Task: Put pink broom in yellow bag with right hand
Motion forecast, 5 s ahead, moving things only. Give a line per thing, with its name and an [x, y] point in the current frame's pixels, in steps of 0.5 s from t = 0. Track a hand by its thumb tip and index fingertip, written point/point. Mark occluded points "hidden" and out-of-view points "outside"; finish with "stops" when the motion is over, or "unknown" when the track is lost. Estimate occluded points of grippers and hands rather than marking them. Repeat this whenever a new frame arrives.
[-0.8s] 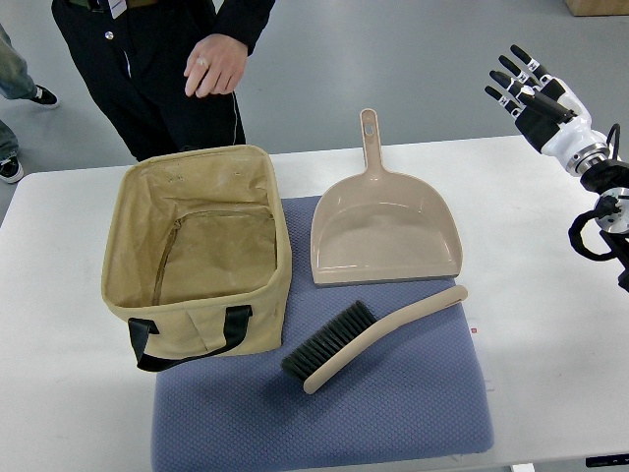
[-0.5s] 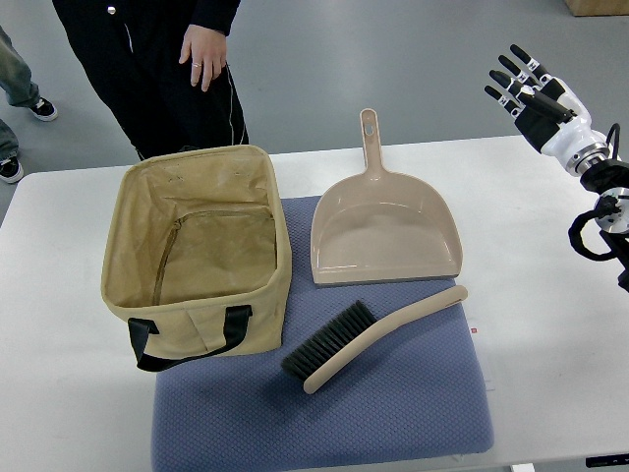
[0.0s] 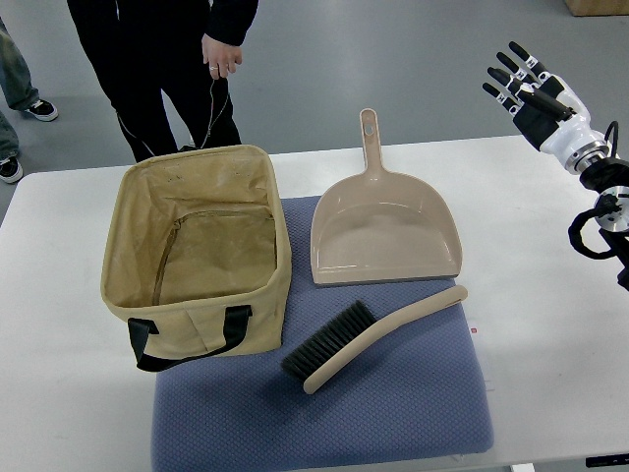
pink broom with black bristles: [366, 335] [366, 335] [366, 335] [366, 335] [366, 335] [366, 335] [366, 335] [366, 335] [366, 335] [365, 336] [373, 304]
white and black robot hand: [518, 93]/[510, 43] [519, 86]/[513, 35] [499, 92]/[494, 40] [479, 98]/[475, 45] [458, 127]/[449, 69] [435, 237]/[399, 169] [427, 331]/[369, 266] [426, 336]/[378, 294] [420, 330]/[382, 304] [415, 323]/[390, 307] [425, 284]/[406, 271]

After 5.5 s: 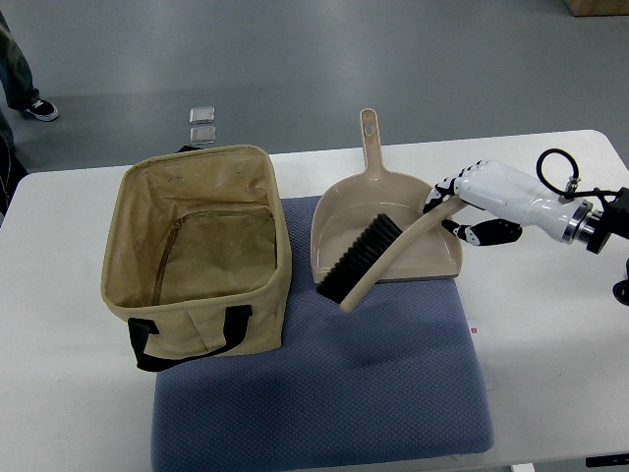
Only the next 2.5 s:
pink broom with black bristles: [386, 251] [359, 123] [250, 161] [241, 230] [222, 224] [222, 224]
white and black robot hand: [442, 223]/[424, 210] [426, 92]/[406, 77] [308, 111]/[281, 94] [294, 150]/[251, 103] [360, 95]/[333, 21] [461, 50]/[479, 0]

